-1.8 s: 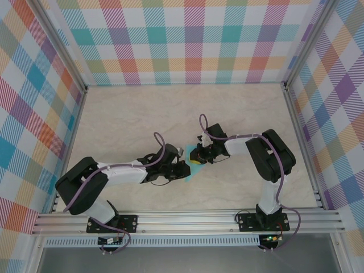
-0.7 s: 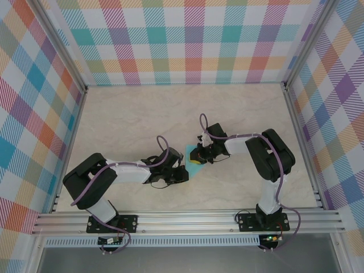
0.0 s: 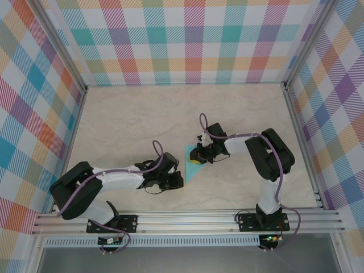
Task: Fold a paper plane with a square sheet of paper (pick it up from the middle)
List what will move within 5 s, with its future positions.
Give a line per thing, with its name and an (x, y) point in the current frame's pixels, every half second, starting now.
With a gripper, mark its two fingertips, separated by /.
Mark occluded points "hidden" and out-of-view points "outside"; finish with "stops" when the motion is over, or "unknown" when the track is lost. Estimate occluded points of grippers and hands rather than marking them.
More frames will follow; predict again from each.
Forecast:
robot's left gripper: (182, 185)/(182, 185) (189, 170)/(190, 170) (189, 173)/(189, 173) stops
robot's right gripper: (189, 161)/(190, 161) (189, 161)/(190, 161) (189, 161)/(190, 161) (192, 158)/(192, 158) (190, 163)/(191, 163) (194, 157)/(194, 157) (197, 152)/(198, 152) (204, 141)/(205, 142) (194, 143)/(194, 144) (195, 149)/(195, 150) (200, 142)/(201, 143)

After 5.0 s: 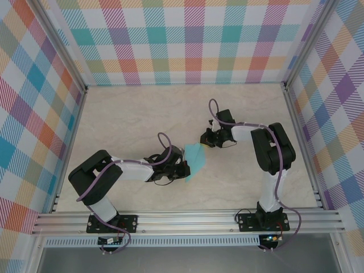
robot's left gripper: (189, 173)/(189, 173) (189, 173)/(189, 173) (189, 173)/(189, 173) (188, 171)/(189, 171) (190, 176)/(190, 176) (186, 180)/(186, 180) (183, 177)/(183, 177) (189, 168)/(190, 168) (191, 174)/(191, 174) (182, 182)/(182, 182) (190, 164)/(190, 164)
robot's right gripper: (200, 143)/(201, 143) (193, 147)/(193, 148) (189, 159)/(189, 159) stops

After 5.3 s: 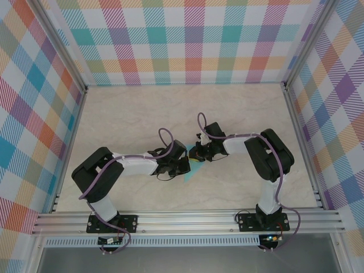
robot's right gripper: (189, 158)/(189, 158) (190, 158)/(191, 158) (191, 156)/(191, 156) (197, 146)/(197, 147) (201, 143)/(204, 144) (201, 161)/(206, 164) (199, 162)/(204, 165) (198, 160)/(202, 164) (196, 159)/(200, 162) (190, 156)/(194, 159) (191, 156)/(191, 157)

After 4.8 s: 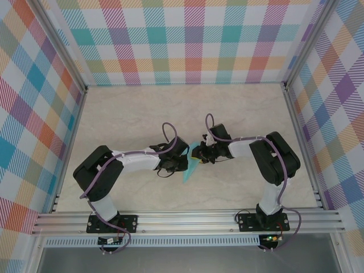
light blue folded paper: (192, 159) (196, 153) (213, 157) (199, 166) (196, 165) (193, 162) (191, 158) stops
robot's left gripper: (183, 166)/(185, 166) (175, 158)/(178, 157) (151, 163)/(156, 161) (147, 163)/(152, 161) (154, 166)/(160, 164) (165, 166)/(170, 164) (168, 164)/(174, 162) (169, 164)/(174, 163) (168, 164)/(173, 162) (172, 164)/(177, 162) (175, 164)/(183, 161)
robot's right gripper: (190, 157)/(192, 158) (198, 149)/(198, 149) (213, 152)/(213, 152) (188, 166)/(197, 162) (199, 158)/(212, 159) (195, 160)/(200, 161) (191, 153)/(193, 154) (197, 149)/(201, 150) (191, 165)/(192, 165) (194, 164)/(195, 165) (196, 167)/(197, 167)

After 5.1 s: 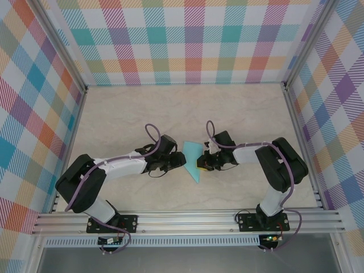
robot's left gripper: (175, 164)/(183, 161) (180, 163)/(188, 160) (181, 163)/(188, 160) (187, 160)/(191, 157) stops
robot's right gripper: (196, 167)/(197, 167) (196, 166)/(197, 167) (197, 166)/(198, 167) (197, 166)/(198, 166) (197, 166)/(198, 166) (197, 166)/(202, 165) (193, 176)/(200, 172) (192, 173)/(198, 170) stops

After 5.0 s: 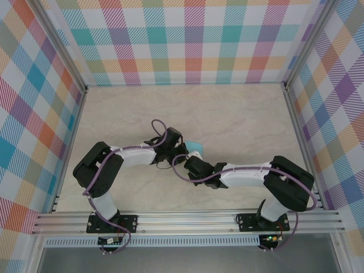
light blue folded paper: (195, 158) (195, 158) (195, 158) (195, 158) (193, 160) (198, 162) (199, 162) (200, 160) (201, 160) stops
robot's left gripper: (189, 158)/(189, 158) (189, 158)/(189, 158) (189, 158)/(189, 158) (189, 158)/(189, 158) (183, 157)/(189, 153) (181, 155)/(188, 150) (190, 156)/(193, 154) (197, 161)/(200, 159) (199, 161)/(202, 159) (201, 159)/(204, 157) (200, 158)/(204, 157)
robot's right gripper: (194, 173)/(196, 171) (192, 173)/(196, 170) (193, 174)/(197, 172) (194, 173)/(195, 172) (196, 175)/(196, 175) (201, 175)/(201, 175) (202, 173)/(202, 173) (203, 171)/(203, 171) (203, 172)/(206, 173) stops

